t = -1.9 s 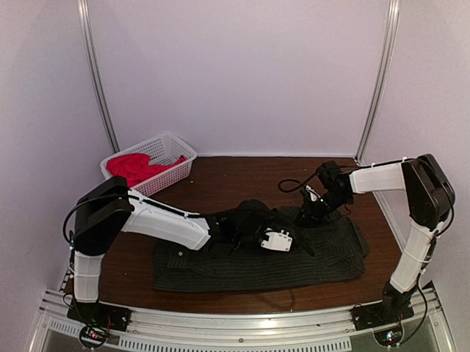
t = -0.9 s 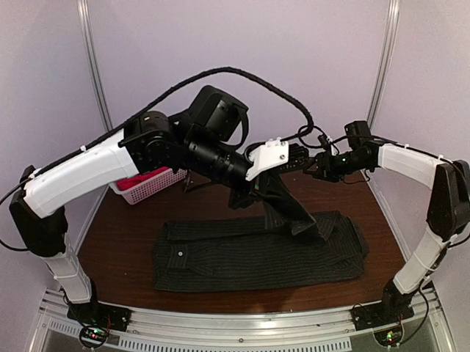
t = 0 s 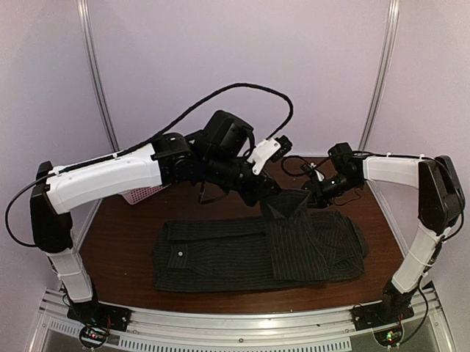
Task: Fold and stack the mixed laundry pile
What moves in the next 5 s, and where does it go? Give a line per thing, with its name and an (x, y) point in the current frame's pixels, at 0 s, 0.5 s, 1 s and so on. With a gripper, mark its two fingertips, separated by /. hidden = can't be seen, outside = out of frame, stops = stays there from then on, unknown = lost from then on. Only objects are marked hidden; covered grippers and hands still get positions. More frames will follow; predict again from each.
dark pinstriped shirt: (261, 249) (258, 251) (257, 252) (258, 252) (258, 252) (252, 247) (242, 239) (241, 238) (243, 237) (259, 235) (268, 235)
left gripper: (277, 194)/(280, 190) (216, 213)/(218, 207) (185, 233)/(185, 227) (166, 241)/(170, 232) (204, 234)/(211, 228) (204, 240)/(212, 236) (205, 240)/(212, 236) (211, 229)/(219, 224) (205, 243)/(214, 240) (210, 232)/(220, 228) (220, 233)/(230, 230)
right gripper: (301, 191)/(307, 205) (292, 207)/(302, 212) (296, 215)/(305, 219) (297, 209)/(306, 213) (304, 225)/(313, 228) (297, 219)/(304, 222) (283, 185)/(289, 188) (287, 187)/(294, 190) (285, 207)/(293, 209) (286, 200)/(294, 204) (285, 216)/(294, 220)

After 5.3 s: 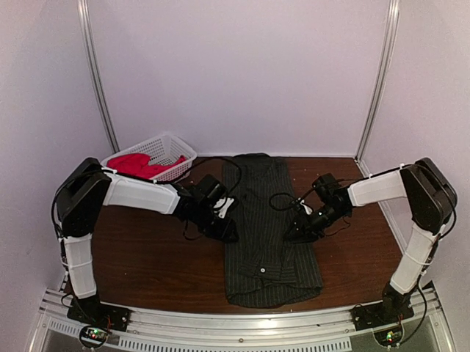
dark pinstriped shirt: (268, 235) (260, 230) (251, 226) (251, 226) (251, 226) (251, 226) (251, 227) (251, 231) (251, 234) (253, 224) (255, 205)
left gripper: (229, 242)/(238, 239) (199, 205)/(210, 193) (169, 168)/(182, 147) (176, 218)/(187, 203) (196, 279)/(202, 272) (200, 279)/(206, 273) (203, 277)/(210, 272) (200, 278)/(205, 275) (200, 275)/(205, 271) (210, 252)/(214, 248) (217, 214)/(221, 210)
right gripper: (284, 238)/(292, 242) (292, 193)/(306, 202) (300, 147)/(320, 162) (304, 199)/(320, 213) (290, 266)/(301, 276) (287, 271)/(297, 279) (285, 274)/(293, 279) (286, 280)/(293, 283) (288, 278)/(293, 281) (284, 255)/(289, 259) (285, 218)/(290, 222)

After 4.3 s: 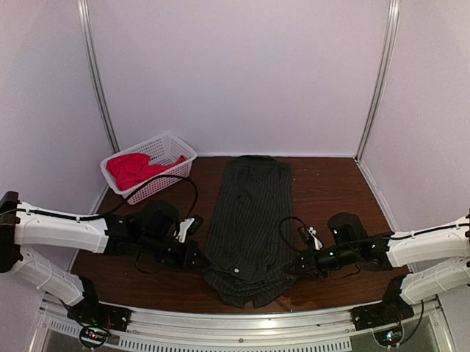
dark pinstriped shirt: (252, 232) (254, 212) (256, 193) (260, 188) (261, 184) (261, 184) (261, 185) (260, 197) (253, 232) stops
left gripper: (206, 267)/(211, 263) (214, 229)/(218, 226) (222, 192)/(226, 188) (227, 182)/(230, 178) (230, 180)/(234, 175) (213, 158)/(221, 154) (236, 187)/(243, 181) (230, 217)/(238, 214) (211, 243)/(220, 238) (218, 232)/(225, 227) (220, 217)/(228, 213)
right gripper: (284, 270)/(289, 274) (285, 233)/(290, 237) (285, 196)/(290, 200) (288, 181)/(293, 185) (287, 177)/(293, 183) (298, 150)/(306, 160) (272, 186)/(280, 194) (271, 212)/(279, 217) (282, 231)/(291, 237) (263, 224)/(272, 229) (261, 216)/(270, 221)

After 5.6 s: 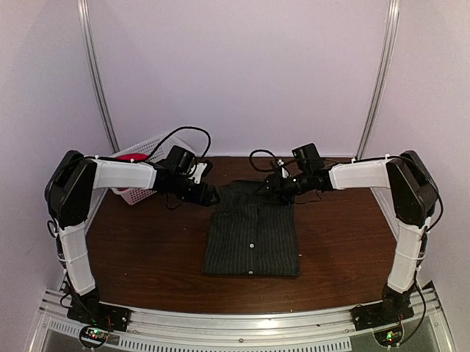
left gripper: (211, 205)/(220, 201) (208, 200)/(218, 194) (207, 201)/(217, 195) (206, 201)/(217, 195) (206, 201)/(217, 195) (211, 210)/(222, 204) (219, 223)/(230, 218) (227, 228)/(238, 224) (254, 238)/(265, 234) (260, 246)/(271, 242) (262, 246)/(274, 241)
right gripper: (255, 193)/(265, 199) (252, 207)/(262, 213) (250, 207)/(260, 213) (249, 207)/(259, 213) (253, 207)/(261, 211) (259, 209)/(267, 213) (263, 206)/(272, 210) (273, 207)/(284, 213) (284, 231)/(296, 239) (286, 234)/(299, 243) (285, 237)/(298, 245)

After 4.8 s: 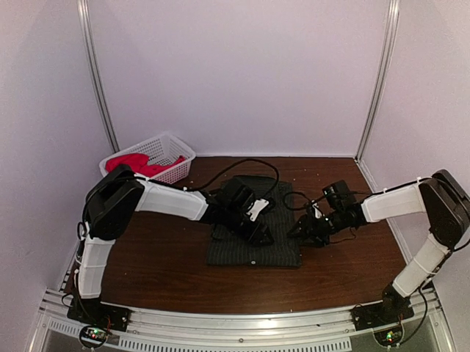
left gripper: (262, 246)/(274, 241) (262, 246)/(274, 241) (264, 245)/(275, 240) (264, 244)/(276, 240) (265, 244)/(277, 240) (266, 243)/(277, 240) (265, 242)/(276, 239) (249, 244)/(260, 240) (229, 247)/(239, 243) (219, 268)/(231, 258) (235, 281)/(244, 268)
right gripper: (286, 235)/(299, 243) (284, 241)/(297, 248) (284, 248)/(298, 254) (284, 251)/(298, 259) (283, 253)/(297, 260) (292, 261)/(301, 265) (302, 263)/(310, 267) (295, 253)/(303, 258) (283, 239)/(292, 244) (270, 201)/(279, 208) (250, 222)/(260, 225)

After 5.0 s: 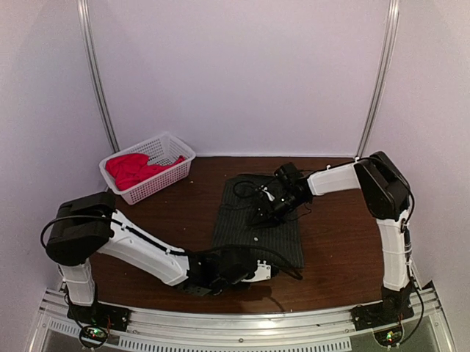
dark pinstriped shirt: (258, 223) (261, 234) (261, 253) (257, 259) (262, 249) (265, 246) (263, 247) (260, 248) (250, 247) (239, 245) (236, 246)
left gripper: (236, 282)/(245, 269) (230, 280)/(236, 273) (225, 278)/(231, 275) (227, 261)/(234, 258) (241, 231)/(248, 229) (243, 229)/(251, 226) (227, 240)/(237, 235) (212, 246)/(223, 239) (205, 223)/(215, 218) (198, 201)/(206, 196) (206, 248)/(216, 243)
right gripper: (249, 224)/(258, 227) (250, 221)/(258, 225) (256, 216)/(264, 219) (270, 220)/(278, 223) (280, 216)/(289, 219) (282, 217)/(290, 220) (275, 225)/(284, 228) (268, 231)/(277, 234) (259, 228)/(267, 232) (251, 225)/(257, 230) (259, 236)/(266, 242)

